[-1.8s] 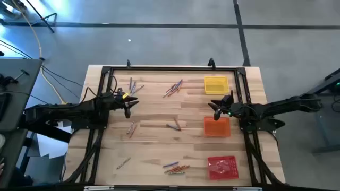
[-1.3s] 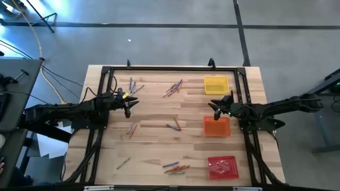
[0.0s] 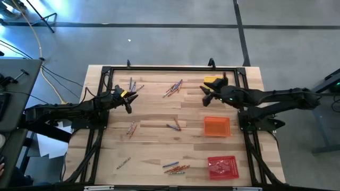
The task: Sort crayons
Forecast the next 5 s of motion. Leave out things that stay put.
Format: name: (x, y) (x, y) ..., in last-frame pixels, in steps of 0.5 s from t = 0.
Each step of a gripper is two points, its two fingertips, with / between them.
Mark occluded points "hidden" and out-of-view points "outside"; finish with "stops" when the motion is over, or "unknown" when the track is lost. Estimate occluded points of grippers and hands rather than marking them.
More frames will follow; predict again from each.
robot's right gripper: (199, 86)/(203, 83) (187, 94)/(190, 92) (182, 109)/(185, 107) (172, 118)/(175, 116) (175, 123)/(178, 120) (176, 123)/(180, 121) (178, 123)/(180, 121) (179, 122)/(179, 122) (179, 117)/(179, 117) (188, 101)/(188, 101) (195, 82)/(195, 82)

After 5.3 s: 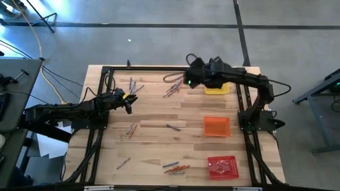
robot's right gripper: (202, 67)/(203, 67) (225, 71)/(225, 71) (221, 79)/(221, 79) (221, 78)/(221, 78) (221, 77)/(221, 77) (218, 79)/(220, 78) (207, 82)/(209, 81) (188, 93)/(190, 91) (168, 115)/(170, 112) (169, 122)/(171, 120) (172, 126)/(174, 124)

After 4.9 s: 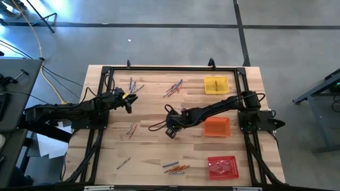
robot's right gripper: (171, 126)/(173, 123) (172, 128)/(174, 126) (174, 127)/(176, 125) (177, 128)/(178, 125) (178, 126)/(179, 126) (180, 117)/(180, 117) (197, 102)/(197, 102) (217, 115)/(217, 115) (217, 126)/(217, 126) stops

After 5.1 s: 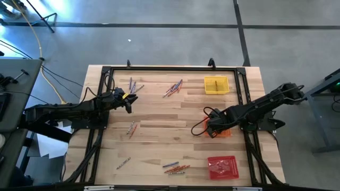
orange crayon: (171, 88) (171, 88) (171, 88) (171, 88) (171, 88) hidden hidden (171, 88) (168, 86) (163, 83) (158, 79)
robot's right gripper: (216, 128)/(218, 126) (199, 109)/(202, 106) (192, 81)/(196, 80) (179, 83)/(182, 82) (180, 84)/(183, 84) (178, 86)/(181, 85) (178, 88)/(181, 87) (179, 87)/(182, 87) (179, 88)/(182, 87) (180, 88)/(183, 88) (183, 88)/(183, 88)

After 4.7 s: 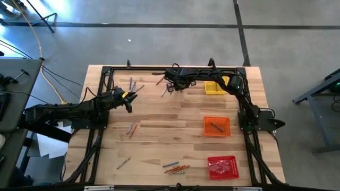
orange crayon: (183, 86) (186, 85) hidden hidden hidden (222, 79) hidden hidden hidden hidden (209, 86)
robot's right gripper: (180, 88)/(183, 88) (184, 86)/(184, 86) (185, 75)/(185, 74) (200, 77)/(200, 77) (212, 83)/(212, 83) (220, 81)/(220, 81) (221, 80)/(221, 80) (221, 80)/(221, 80) (219, 81)/(221, 81) (201, 75)/(203, 75) (185, 74)/(188, 73)

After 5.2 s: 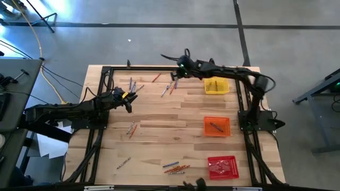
robot's right gripper: (177, 72)/(180, 72) (177, 77)/(179, 76) (176, 80)/(179, 80) (175, 80)/(177, 79) (171, 83)/(174, 82) (170, 79)/(173, 79) (170, 80)/(174, 80) (171, 82)/(174, 82) (171, 83)/(174, 82) (179, 77)/(182, 76) (177, 82)/(180, 81)

